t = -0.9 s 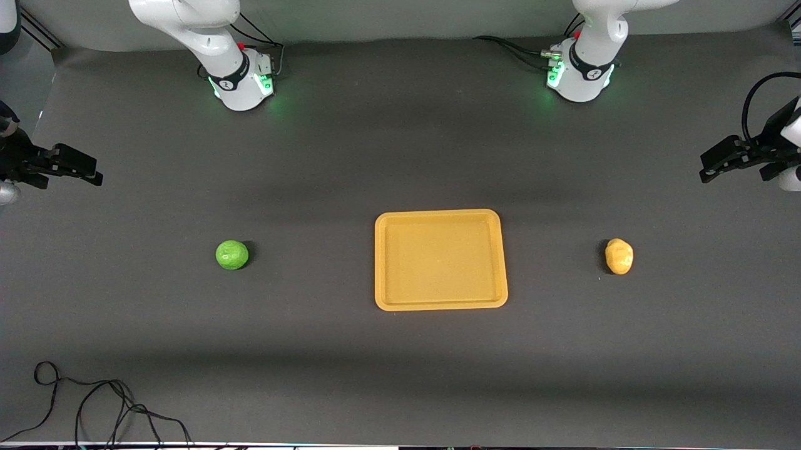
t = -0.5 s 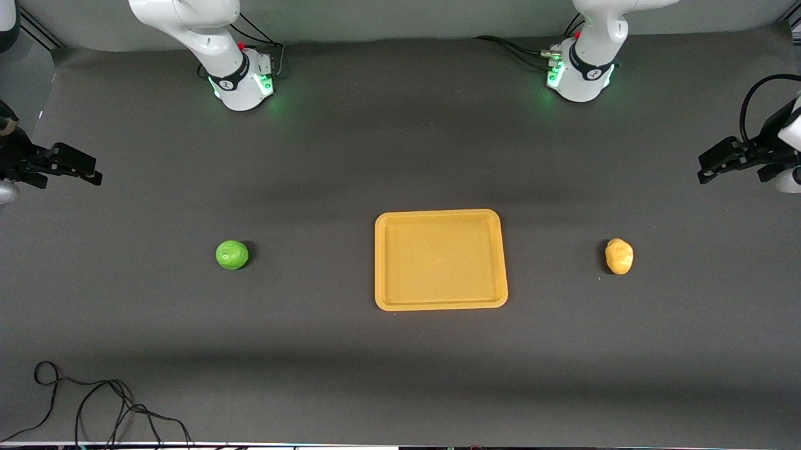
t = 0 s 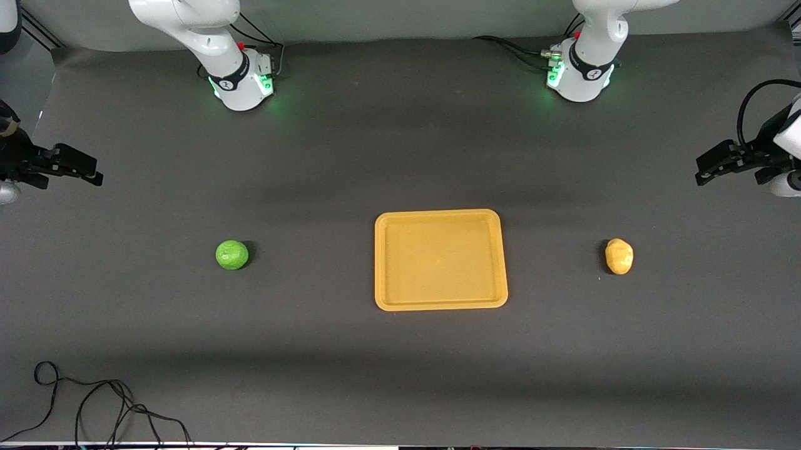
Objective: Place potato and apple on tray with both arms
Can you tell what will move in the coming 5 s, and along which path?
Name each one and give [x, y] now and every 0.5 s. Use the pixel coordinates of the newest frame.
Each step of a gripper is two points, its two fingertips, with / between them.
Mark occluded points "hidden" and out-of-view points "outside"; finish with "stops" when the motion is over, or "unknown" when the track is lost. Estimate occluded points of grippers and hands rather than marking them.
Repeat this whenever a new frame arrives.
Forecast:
yellow potato: [618, 256] [618, 256] [618, 256] [618, 256] [618, 256] [618, 256] [618, 256] [620, 257] [632, 256] [571, 245] hidden
robot's left gripper: [700, 181]/[756, 179] [698, 186]/[752, 184] [696, 186]/[749, 185] [685, 204]/[735, 203] [659, 234]/[703, 235] [630, 254]/[669, 255] [608, 258]/[642, 258] [609, 257]/[631, 257] [623, 257]/[646, 256] [571, 249]/[597, 245] [488, 241]/[512, 237]
robot's right gripper: [50, 184]/[100, 181] [47, 187]/[97, 184] [49, 188]/[99, 185] [54, 188]/[104, 184] [61, 189]/[110, 184] [76, 203]/[121, 199] [126, 229]/[167, 225] [166, 239]/[202, 235] [191, 242]/[225, 237] [205, 250]/[237, 245] [212, 254]/[242, 250]

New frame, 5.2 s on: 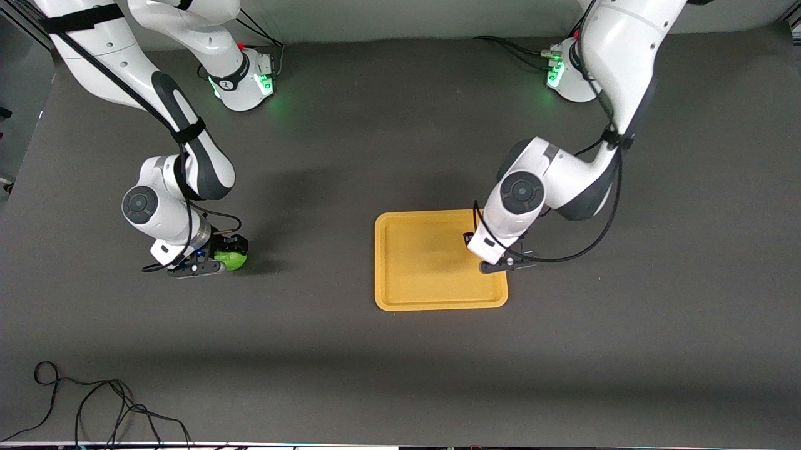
green apple: [232, 255] [238, 259] [274, 254] [320, 253] [376, 253] [416, 254] [425, 254] stops
robot's left gripper: [477, 246]/[499, 241] [473, 251]/[495, 247] [471, 253]/[493, 249] [472, 257]/[506, 251] [553, 239]/[597, 233] [645, 193]/[695, 188] [684, 173]/[738, 169] [685, 172]/[740, 169] [676, 172]/[730, 169] [676, 172]/[729, 170] [667, 178]/[719, 178]
robot's right gripper: [216, 256]/[242, 253] [223, 260]/[249, 257] [244, 255]/[274, 252] [301, 251]/[331, 249] [381, 245]/[410, 244] [402, 247]/[429, 246] [408, 250]/[434, 250] [409, 250]/[435, 250] [408, 252]/[440, 252] [389, 260]/[425, 262] [313, 243]/[354, 249]

